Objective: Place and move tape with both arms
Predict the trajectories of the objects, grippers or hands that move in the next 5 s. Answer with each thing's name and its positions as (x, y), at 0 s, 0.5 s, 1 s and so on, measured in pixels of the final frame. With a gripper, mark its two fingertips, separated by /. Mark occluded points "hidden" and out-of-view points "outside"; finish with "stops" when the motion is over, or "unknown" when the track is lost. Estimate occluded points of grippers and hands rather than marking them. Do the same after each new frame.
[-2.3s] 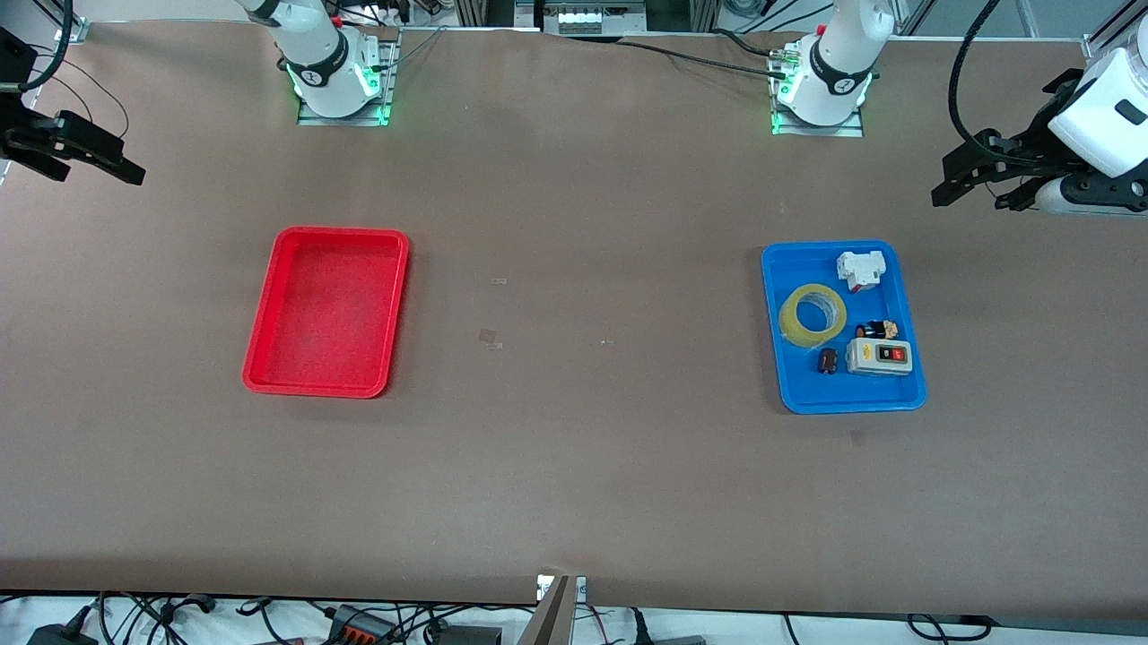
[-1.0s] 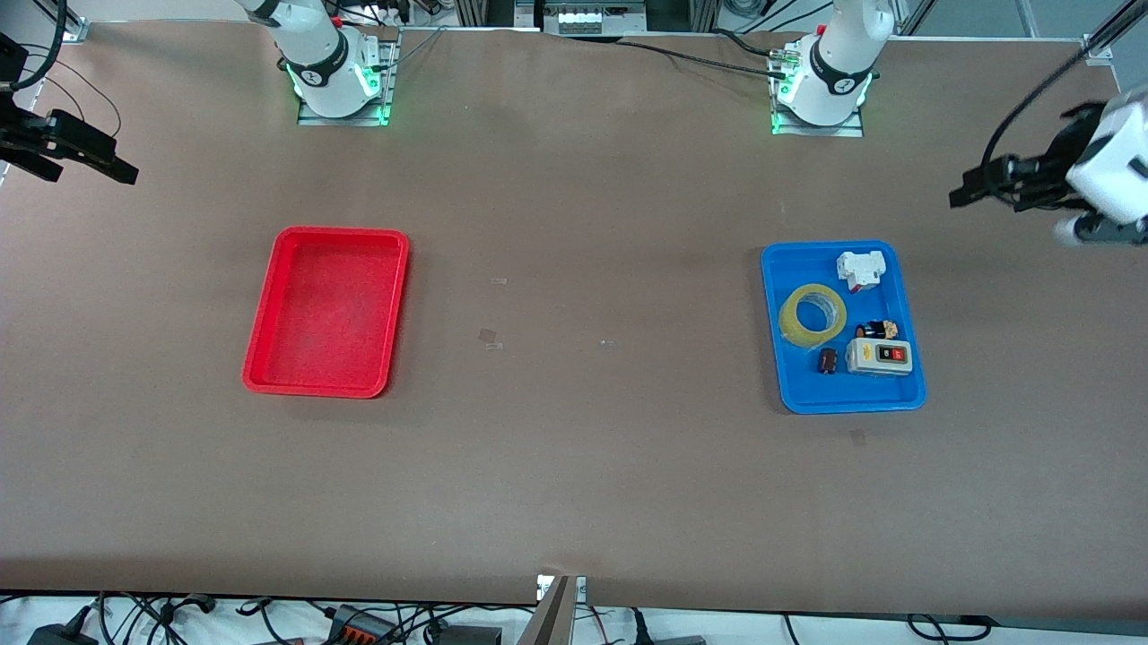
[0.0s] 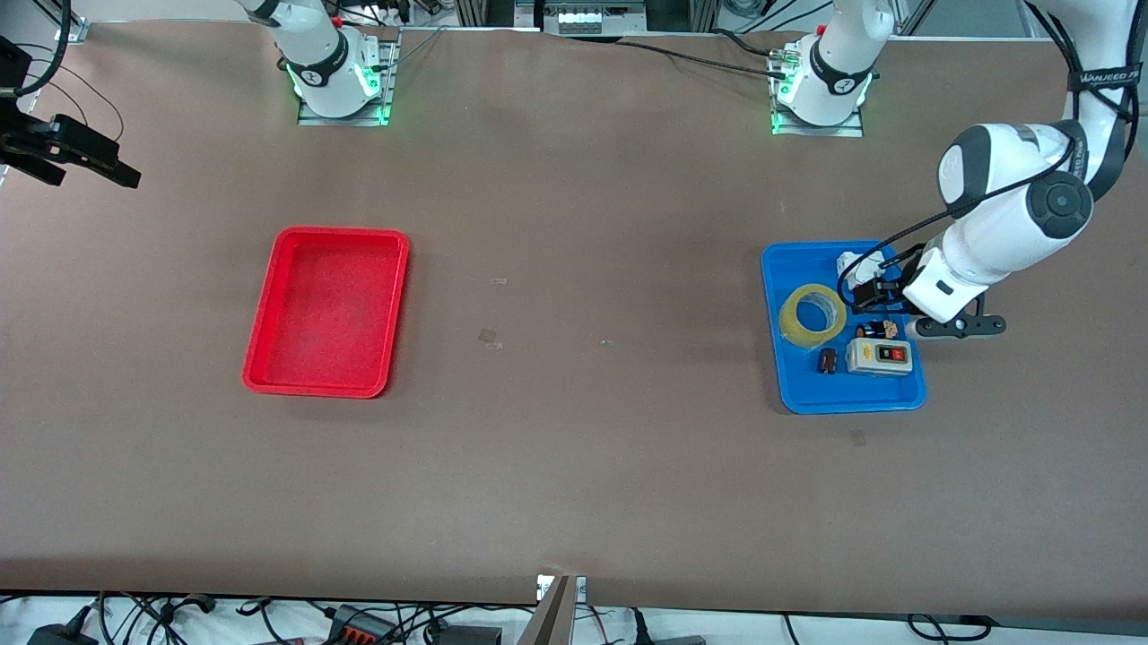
yellow tape roll: (813, 315) (813, 315) (813, 315) (813, 315) (822, 312) (843, 304) (773, 281) (682, 255) (623, 258) (594, 272) (590, 272)
robot's left gripper: (858, 308)/(909, 306) (834, 323)/(881, 322) (824, 319)/(870, 319) (815, 314)/(859, 315) (829, 315)/(841, 316) (862, 308)/(873, 309) (818, 280)/(829, 281) (707, 251)/(718, 251) (617, 255)/(627, 254) (596, 271)/(624, 269) (617, 286)/(667, 277)
robot's right gripper: (50, 171)/(124, 177) (52, 172)/(126, 178) (56, 175)/(129, 181) (57, 176)/(130, 181) (60, 177)/(133, 182) (61, 178)/(133, 183) (60, 177)/(132, 182) (59, 178)/(132, 183) (60, 181)/(133, 186) (61, 181)/(133, 187) (128, 194)/(199, 193)

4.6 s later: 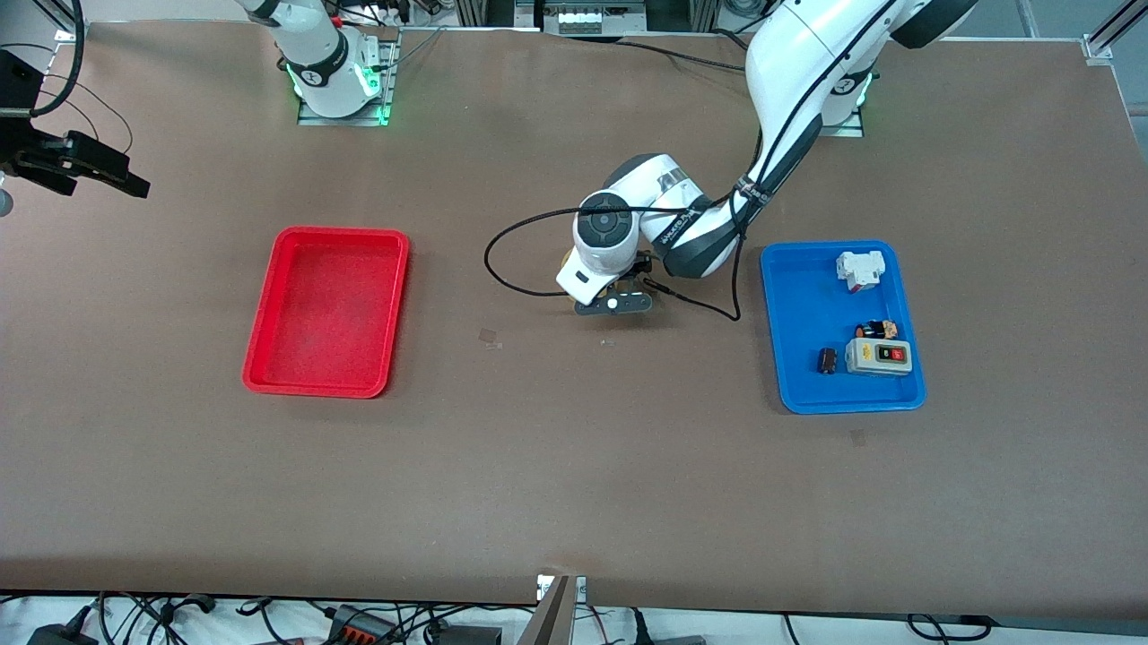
yellow tape roll: hidden (590, 272) (590, 272) (590, 272) (590, 272) (590, 272) (590, 272) (590, 272) (585, 273) (563, 277) (493, 283)
robot's left gripper: (588, 275)/(628, 271) (642, 290)/(694, 278) (750, 298)/(809, 285) (871, 296)/(937, 281) (952, 275)/(1019, 265) (950, 236)/(1016, 227) (927, 229)/(996, 226) stops
robot's right gripper: (62, 182)/(134, 187) (190, 206)/(260, 204) (349, 239)/(413, 237) (475, 241)/(532, 236) (528, 253)/(578, 249) (535, 273)/(582, 271) (542, 272)/(587, 271) (546, 275)/(588, 275) (558, 278)/(577, 278) (560, 280)/(573, 280) (453, 281)/(467, 283)

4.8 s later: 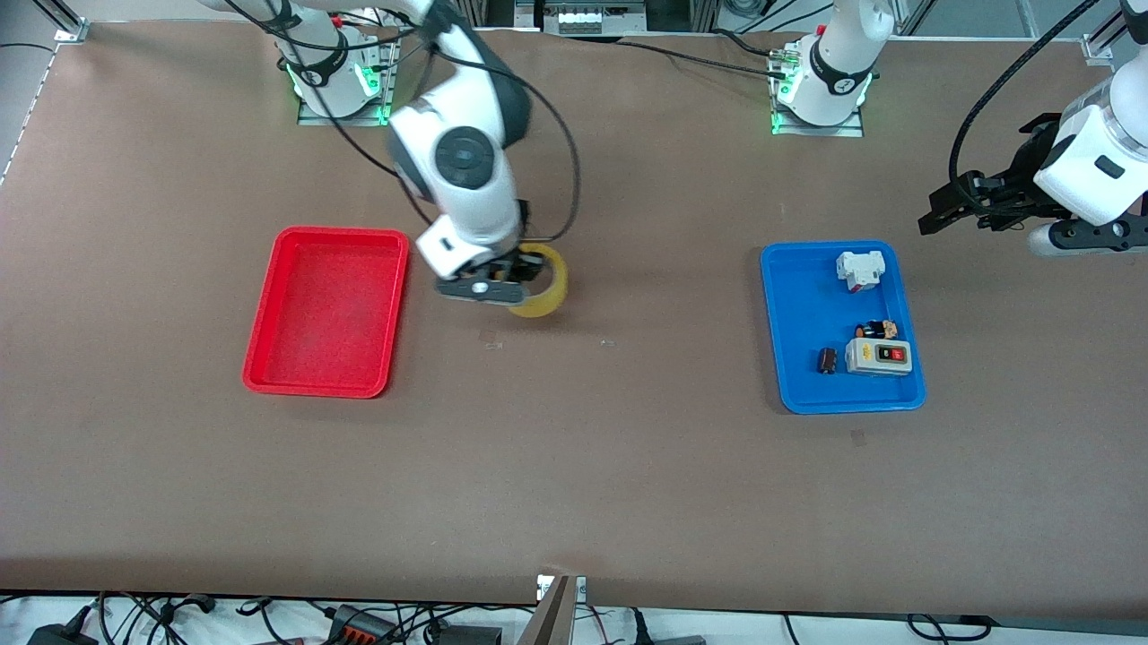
yellow tape roll: (533, 281) (404, 288) (329, 298) (319, 308) (333, 314) stops
robot's right gripper: (498, 281)/(511, 283) (362, 283)/(375, 286) (281, 295)/(294, 296) (290, 312)/(302, 312) (304, 317)/(316, 317) (279, 319)/(325, 319) (227, 304)/(281, 305) (141, 243)/(206, 247) (72, 195)/(145, 203) (43, 128)/(121, 137) (43, 134)/(119, 145)

